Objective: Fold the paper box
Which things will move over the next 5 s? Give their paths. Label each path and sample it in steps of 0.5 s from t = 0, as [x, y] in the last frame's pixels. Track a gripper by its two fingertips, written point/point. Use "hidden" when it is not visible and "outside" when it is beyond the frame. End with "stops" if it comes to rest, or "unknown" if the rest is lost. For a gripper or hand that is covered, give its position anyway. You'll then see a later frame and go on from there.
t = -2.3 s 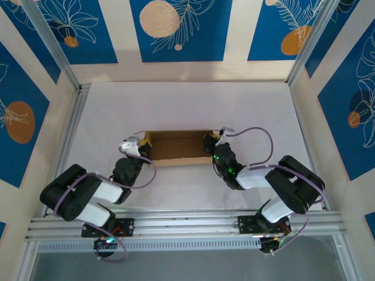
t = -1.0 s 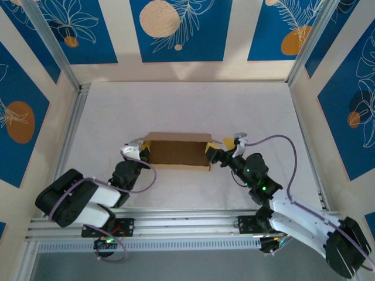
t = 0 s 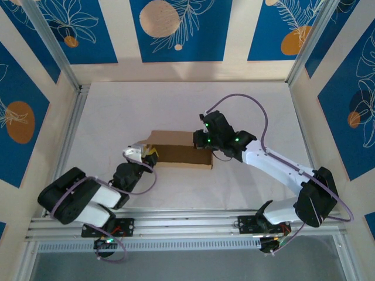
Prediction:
brown cardboard box: [180, 150] [178, 152] [175, 159] [175, 159] [175, 159] [175, 159] [177, 158] [179, 157] stops
robot's left gripper: [147, 147]/[155, 149] [139, 146]/[151, 150] [137, 159]/[147, 161] [143, 160]/[153, 162] [135, 166]/[146, 166] [129, 155]/[139, 155] [134, 158]/[144, 156] [134, 159]/[147, 155] [137, 160]/[149, 154] [142, 156]/[150, 151] [147, 152]/[150, 150]
robot's right gripper: [195, 137]/[195, 137] [196, 143]/[197, 143] [194, 143]/[194, 143] [184, 139]/[186, 138] [178, 141]/[180, 141] [178, 155]/[180, 154] [182, 162]/[184, 162] [195, 146]/[204, 146] [202, 152]/[214, 156] [202, 155]/[212, 159] [205, 156]/[209, 158]

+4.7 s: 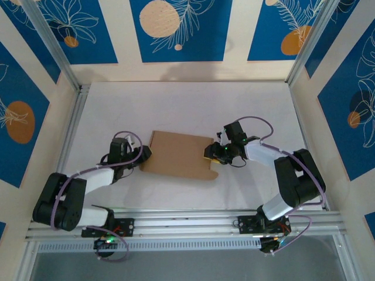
brown cardboard box: [181, 155] [179, 154] [178, 156] [179, 155] [178, 154] [177, 152] [177, 150] [180, 147] [183, 141] [185, 135] [184, 132]
robot's left gripper: [145, 154]/[150, 151] [146, 152]/[149, 150] [139, 157]/[148, 153] [137, 156]/[148, 152] [143, 149]/[147, 147] [144, 149]/[146, 147] [145, 145]/[147, 144] [144, 152]/[148, 146] [152, 135]/[166, 141] [164, 135]/[173, 157] [171, 132]/[174, 144]
robot's right gripper: [204, 156]/[211, 159] [205, 155]/[209, 157] [207, 149]/[217, 154] [210, 144]/[222, 149] [207, 145]/[219, 151] [200, 147]/[211, 155] [193, 145]/[200, 154] [201, 143]/[206, 148] [211, 140]/[215, 147] [211, 133]/[213, 142] [211, 131]/[212, 140]

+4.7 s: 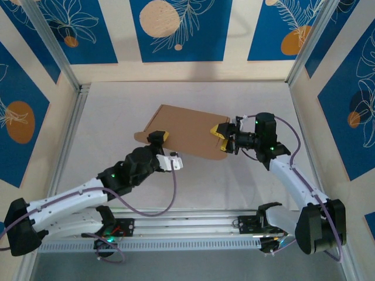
brown cardboard box: [186, 132] [183, 132] [179, 132] [179, 142] [179, 167] [181, 167] [184, 168] [186, 168] stops
robot's left gripper: [168, 134]/[174, 154] [171, 131]/[173, 141] [165, 134]/[168, 145] [165, 139]/[169, 155] [172, 156]/[174, 169] [180, 158]/[181, 169] [178, 157]/[180, 168] [180, 159]/[181, 170] stops
robot's right gripper: [211, 132]/[213, 140] [211, 129]/[212, 138] [214, 129]/[216, 143] [232, 127]/[242, 135] [227, 135]/[238, 140] [211, 135]/[219, 140] [219, 143]/[229, 134] [223, 154]/[227, 140] [228, 157]/[230, 152] [228, 155]/[228, 153] [228, 153]/[228, 153]

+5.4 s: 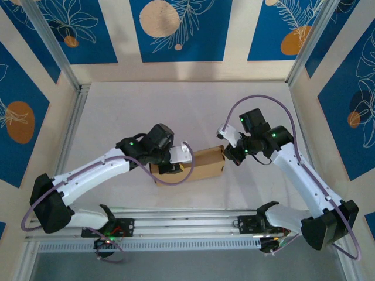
robot's left gripper: [182, 159]/[183, 167] [182, 159]/[183, 167] [180, 151]/[183, 167] [155, 145]/[165, 159] [145, 161]/[150, 167] [148, 163]/[148, 163] [150, 159]/[150, 159] [146, 154]/[146, 154] [144, 155]/[145, 155] [144, 155]/[144, 155] [142, 157]/[142, 157]

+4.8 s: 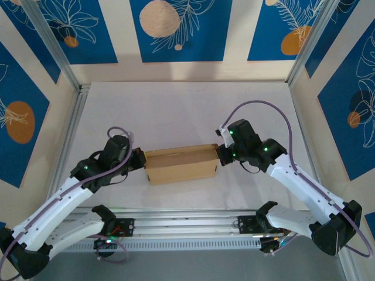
brown cardboard box: [182, 164] [181, 164] [181, 165] [181, 165] [181, 166] [181, 166] [180, 166] [179, 167] [177, 169] [174, 162] [172, 157]
robot's left gripper: [143, 156]/[143, 156] [142, 158]/[142, 158] [143, 158]/[143, 158] [143, 160]/[143, 160] [143, 160]/[143, 160] [142, 160]/[142, 160] [142, 159]/[142, 159] [141, 160]/[141, 160] [137, 162]/[137, 162] [136, 162]/[136, 162] [127, 162]/[127, 162]

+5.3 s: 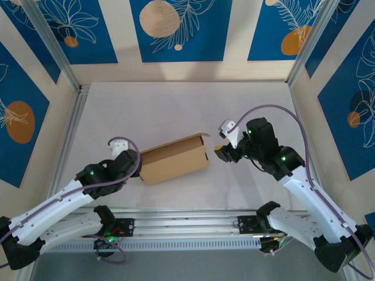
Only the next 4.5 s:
brown cardboard box: [173, 159] [176, 160] [177, 160] [177, 161] [178, 163] [178, 163] [179, 162] [179, 163] [179, 165] [179, 167]
robot's left gripper: [130, 161]/[130, 161] [135, 159]/[135, 159] [136, 159]/[136, 159] [137, 158]/[137, 158] stops
robot's right gripper: [216, 148]/[224, 137] [212, 149]/[220, 136] [209, 139]/[214, 131] [209, 141]/[211, 136] [208, 145]/[210, 142] [210, 144]/[210, 144] [209, 143]/[210, 143] [211, 146]/[211, 146] [212, 148]/[213, 148] [211, 156]/[217, 154]

